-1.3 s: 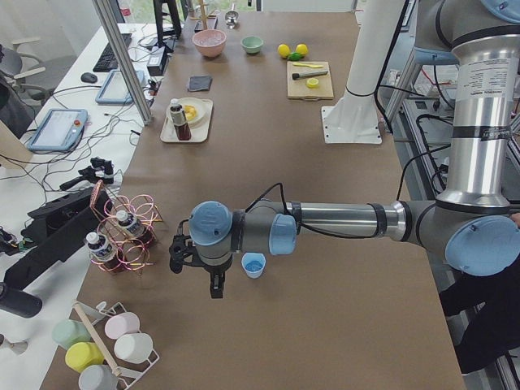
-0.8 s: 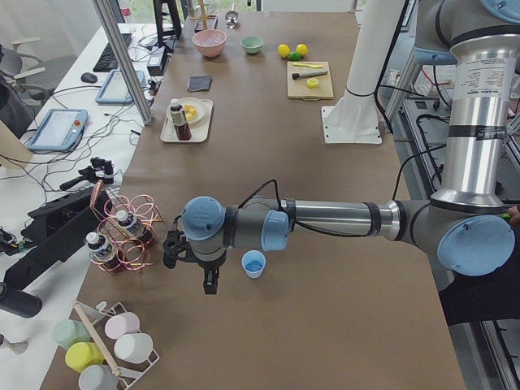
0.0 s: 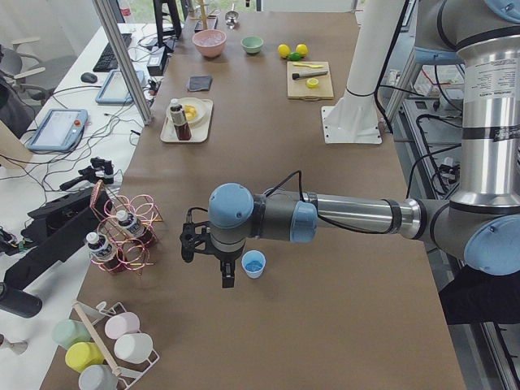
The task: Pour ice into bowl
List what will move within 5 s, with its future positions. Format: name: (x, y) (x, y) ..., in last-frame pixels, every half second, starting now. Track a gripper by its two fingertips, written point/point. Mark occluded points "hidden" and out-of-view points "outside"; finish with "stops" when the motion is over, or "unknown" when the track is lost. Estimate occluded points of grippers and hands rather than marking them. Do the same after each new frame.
green bowl: (252, 45) (252, 45) (252, 45) (252, 45) (252, 45) (252, 45) (250, 45) (249, 45) (247, 44) (243, 40) (234, 36)
robot's left gripper: (227, 279)/(227, 248) (227, 265)/(221, 235) (239, 255)/(227, 227) (237, 249)/(221, 224) (234, 239)/(216, 220) (236, 237)/(216, 223) (238, 232)/(216, 222) (240, 234)/(217, 228) (253, 231)/(229, 230) (262, 238)/(239, 239) (264, 244)/(241, 247)
robot's right gripper: (248, 9)/(250, 2) (247, 11)/(248, 5) (245, 23)/(246, 16) (246, 33)/(246, 27) (247, 39)/(246, 32) (248, 42)/(247, 36) (249, 43)/(248, 39) (249, 42)/(249, 42) (247, 40)/(247, 40) (242, 35)/(242, 34) (235, 28)/(235, 28)

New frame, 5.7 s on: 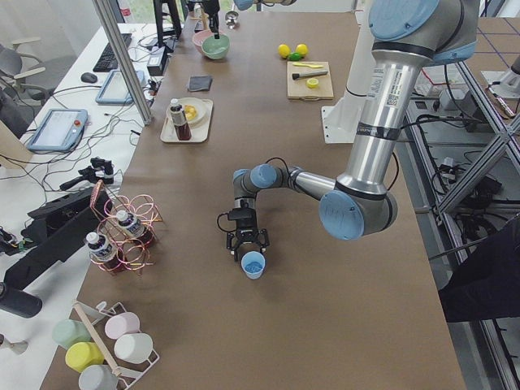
light blue cup: (253, 265) (254, 266) (254, 268) (253, 267) (252, 266) (242, 260) (235, 246) (230, 228) (226, 206) (227, 186) (235, 165)
green bowl: (215, 46) (217, 67) (219, 88) (231, 111) (244, 134) (254, 143) (260, 148) (264, 150) stops
robot's left gripper: (261, 260)/(238, 262) (264, 266)/(241, 268) (269, 272)/(245, 275) (271, 277)/(248, 280) (264, 277)/(246, 278) (253, 271)/(236, 271) (245, 256)/(229, 254) (240, 238)/(223, 235) (236, 223)/(220, 219) (234, 192)/(219, 187) (243, 158)/(229, 152)
robot's right gripper: (219, 40)/(219, 39) (216, 54)/(216, 54) (221, 80)/(221, 79) (234, 104)/(234, 103) (244, 126)/(244, 126) (255, 137)/(255, 136) (262, 142)/(262, 141) (263, 143)/(263, 142) (252, 131)/(252, 124) (218, 83)/(219, 77) (208, 49)/(207, 44)

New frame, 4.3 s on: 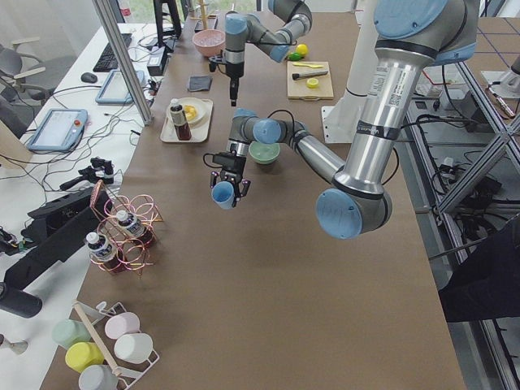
light blue cup: (223, 195) (231, 175) (239, 155) (246, 135) (251, 127) (255, 127) (257, 131) (260, 134) (259, 135) stops
robot's left gripper: (233, 208)/(217, 203) (239, 173)/(224, 167) (250, 148)/(237, 142) (256, 142)/(243, 136) (260, 131)/(248, 125) (262, 120)/(250, 115) (263, 121)/(250, 116) (266, 132)/(253, 127) (267, 134)/(255, 130) (261, 131)/(250, 128) (256, 133)/(245, 131)
robot's right gripper: (234, 108)/(235, 101) (208, 61)/(208, 56) (212, 38)/(210, 33) (225, 19)/(225, 14) (244, 16)/(243, 10) (256, 17)/(255, 10) stops

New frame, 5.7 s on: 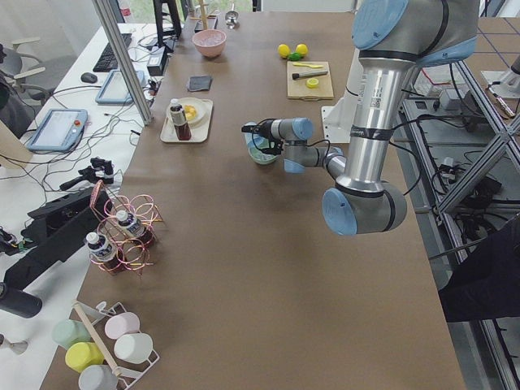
light blue cup: (253, 136) (250, 147) (243, 160) (236, 172) (232, 189) (238, 217) (246, 243) (249, 255) (249, 259) (249, 263) (250, 264)
robot's left gripper: (254, 131)/(243, 130) (251, 142)/(240, 139) (234, 142)/(221, 139) (230, 163)/(214, 159) (238, 196)/(221, 192) (249, 231)/(230, 229) (259, 257)/(240, 258) (262, 274)/(244, 274) (260, 278)/(243, 278) (261, 271)/(239, 271) (261, 263)/(238, 263)
robot's right gripper: (255, 13)/(255, 6) (255, 14)/(255, 7) (255, 14)/(255, 6) (254, 14)/(254, 7) (254, 13)/(254, 7) (252, 12)/(252, 5) (252, 11)/(252, 5) (249, 13)/(249, 6) (235, 31)/(238, 24) (233, 60)/(236, 51) (242, 95)/(245, 85)

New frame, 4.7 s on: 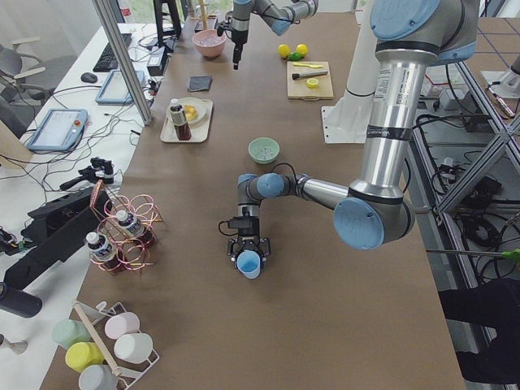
green bowl: (264, 150) (264, 150) (264, 150) (264, 150) (264, 150) (260, 142) (255, 130) (250, 117) (241, 86) (240, 65) (244, 46)
robot's left gripper: (261, 269)/(238, 269) (263, 258)/(239, 258) (275, 240)/(251, 241) (269, 212)/(246, 212) (239, 206)/(217, 203) (226, 250)/(207, 240) (228, 287)/(210, 268) (231, 291)/(216, 265) (248, 277)/(238, 248) (251, 268)/(243, 239) (252, 268)/(243, 240)
robot's right gripper: (236, 72)/(239, 63) (244, 105)/(247, 94) (249, 130)/(251, 118) (256, 146)/(257, 133) (264, 151)/(263, 139) (264, 146)/(264, 143) (261, 138)/(261, 138) (249, 110)/(249, 109) (239, 80)/(238, 80) (233, 50)/(233, 50) (238, 30)/(238, 29)

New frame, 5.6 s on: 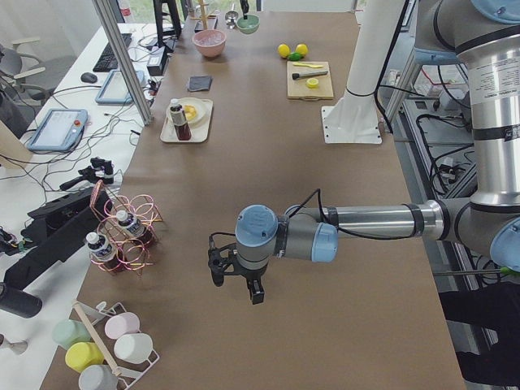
green bowl: (248, 24) (251, 27) (255, 29) (257, 31) stops
robot's left gripper: (253, 296)/(247, 267) (253, 313)/(246, 282) (241, 304)/(234, 272) (231, 293)/(226, 262) (231, 290)/(226, 259) (231, 290)/(226, 259) (230, 289)/(227, 258) stops
robot's right gripper: (246, 21)/(246, 21) (251, 21)/(250, 21) (253, 23)/(253, 23) (256, 29)/(255, 29) (257, 32)/(257, 31) (255, 32)/(253, 29) (248, 20)/(246, 14) (245, 5)/outside (243, 3)/outside (246, 7)/(248, 0) (246, 7)/(248, 1)

